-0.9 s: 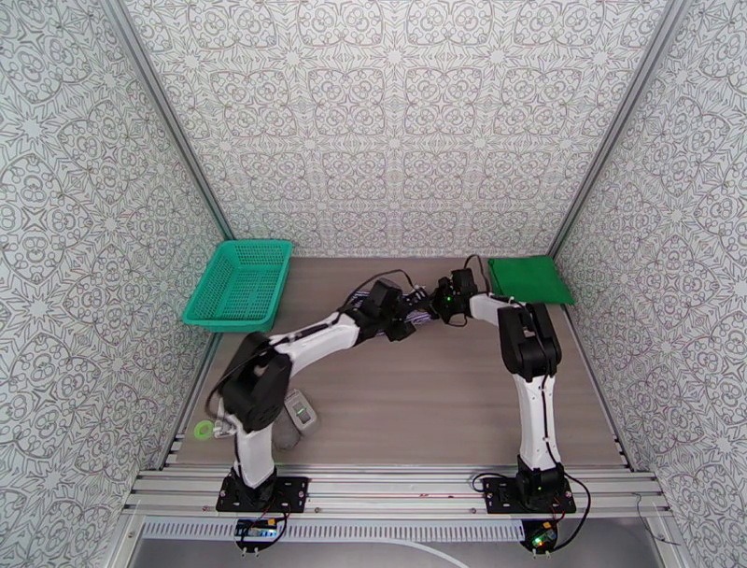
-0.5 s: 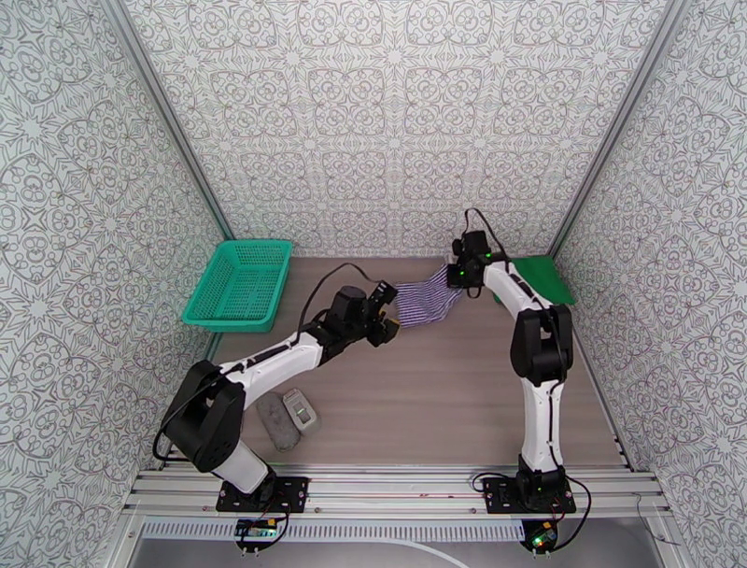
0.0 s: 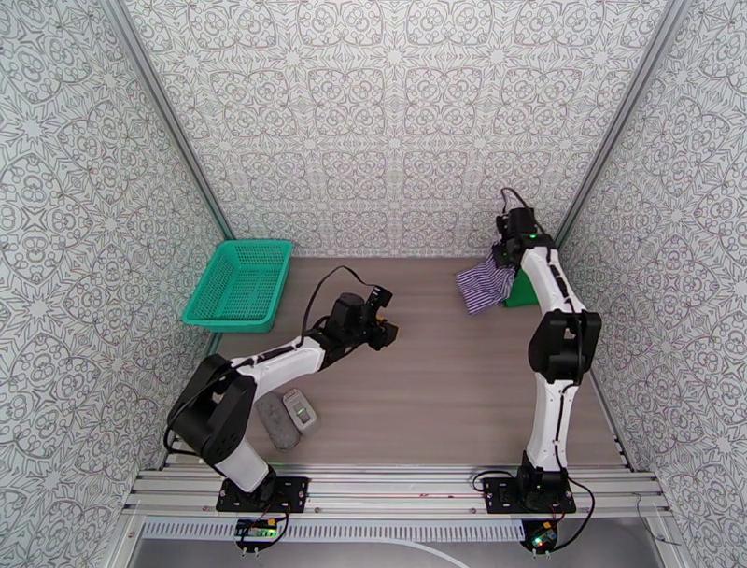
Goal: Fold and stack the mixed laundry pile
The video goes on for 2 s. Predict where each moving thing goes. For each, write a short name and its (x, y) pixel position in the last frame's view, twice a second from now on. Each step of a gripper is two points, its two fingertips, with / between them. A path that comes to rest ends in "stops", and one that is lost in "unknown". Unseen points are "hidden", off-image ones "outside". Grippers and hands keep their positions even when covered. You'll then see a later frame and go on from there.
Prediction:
purple striped folded garment: (487, 284) (522, 276) (531, 285) stops
left gripper: (394, 328)/(384, 320) (399, 337)/(389, 330) (403, 335)/(392, 330) (344, 331)/(323, 334) (300, 341)/(267, 344)
right gripper: (496, 252)/(498, 255) (540, 250)/(544, 251) (524, 271)/(545, 273) (498, 332)/(532, 337) (484, 328)/(522, 330)

